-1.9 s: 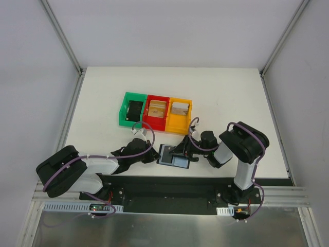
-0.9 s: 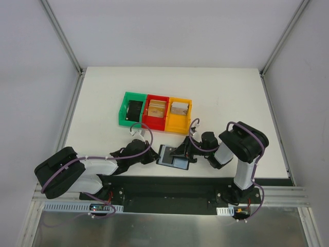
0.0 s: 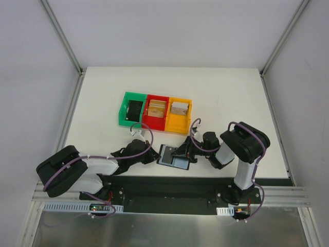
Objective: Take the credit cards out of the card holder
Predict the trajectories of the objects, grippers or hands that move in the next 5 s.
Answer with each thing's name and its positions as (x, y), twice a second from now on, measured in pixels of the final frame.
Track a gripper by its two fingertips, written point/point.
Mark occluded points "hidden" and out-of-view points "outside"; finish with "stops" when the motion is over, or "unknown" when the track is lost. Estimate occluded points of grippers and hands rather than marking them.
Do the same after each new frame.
black credit card: (168, 155) (168, 154) (169, 153) (169, 154) (170, 154) (172, 155) (173, 155) (174, 155) (175, 155) (177, 155) (181, 152)
robot's right gripper: (171, 153)/(172, 155) (168, 151)/(170, 153) (167, 151)/(169, 153) (167, 151)/(168, 153) (169, 152)/(170, 154) (171, 152)/(172, 154) (172, 152)/(173, 153) (174, 153)/(174, 154) (175, 153)/(175, 153) (177, 154)/(177, 154) (181, 152)/(181, 152)

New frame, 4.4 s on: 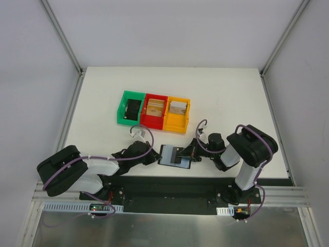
black credit card: (176, 155) (180, 153) (183, 145) (185, 140) (179, 154) (176, 160) (175, 161) (175, 162) (174, 158) (173, 154) (172, 151)
robot's left gripper: (161, 156)/(161, 156) (159, 156)/(160, 156) (155, 154)/(164, 152) (153, 138)/(165, 140) (162, 144)/(166, 153) (166, 151)/(166, 159) (168, 157)/(168, 160) (169, 159)/(169, 159) (167, 156)/(167, 156) (166, 152)/(166, 152) (166, 150)/(166, 150)
robot's right gripper: (177, 154)/(177, 154) (180, 152)/(180, 152) (183, 145)/(183, 145) (186, 143)/(186, 143) (178, 155)/(178, 155) (176, 162)/(176, 162) (174, 162)/(174, 162) (174, 164)/(174, 161) (182, 152)/(185, 146) (179, 153)/(182, 149) (178, 150)/(178, 149)

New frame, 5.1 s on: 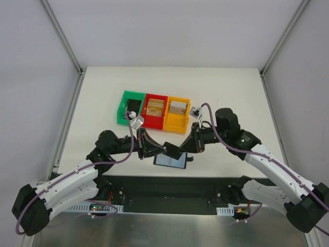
black credit card: (172, 151) (171, 142) (165, 133) (152, 123) (139, 113) (130, 110) (130, 115) (131, 115) (132, 114) stops
robot's left gripper: (166, 149)/(166, 149) (164, 144)/(166, 152) (132, 130)/(143, 136) (117, 139)/(129, 137) (108, 142)/(120, 137) stops
robot's right gripper: (178, 150)/(178, 150) (178, 150)/(178, 150) (169, 118)/(169, 118) (152, 108)/(152, 108) (136, 104)/(136, 104) (135, 109)/(135, 109) (135, 114)/(135, 114) stops

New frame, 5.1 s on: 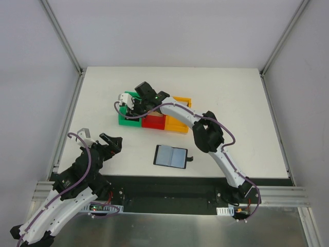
robot's left gripper: (107, 144)/(120, 137) (107, 144)/(120, 137) (118, 147)/(135, 143) (135, 148)/(147, 145) (155, 158)/(164, 159) (157, 156)/(166, 155) (156, 156)/(165, 156) (157, 156)/(166, 155) (156, 156)/(165, 155) (159, 156)/(167, 155) (157, 151)/(165, 150)
robot's right gripper: (135, 117)/(135, 116) (135, 113)/(137, 110) (158, 100)/(163, 96) (184, 138)/(198, 137) (189, 151)/(203, 148) (189, 159)/(197, 157) (189, 160)/(194, 159) (191, 159)/(191, 159) (190, 156)/(190, 156) stops

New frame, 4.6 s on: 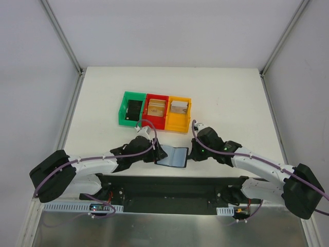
robot's left gripper: (159, 156)/(167, 154) (157, 153)/(165, 152) (160, 155)/(168, 155) (162, 156)/(170, 155) (173, 158)/(180, 159) (166, 151)/(174, 152) (156, 155)/(165, 155) (158, 157)/(167, 158) stops

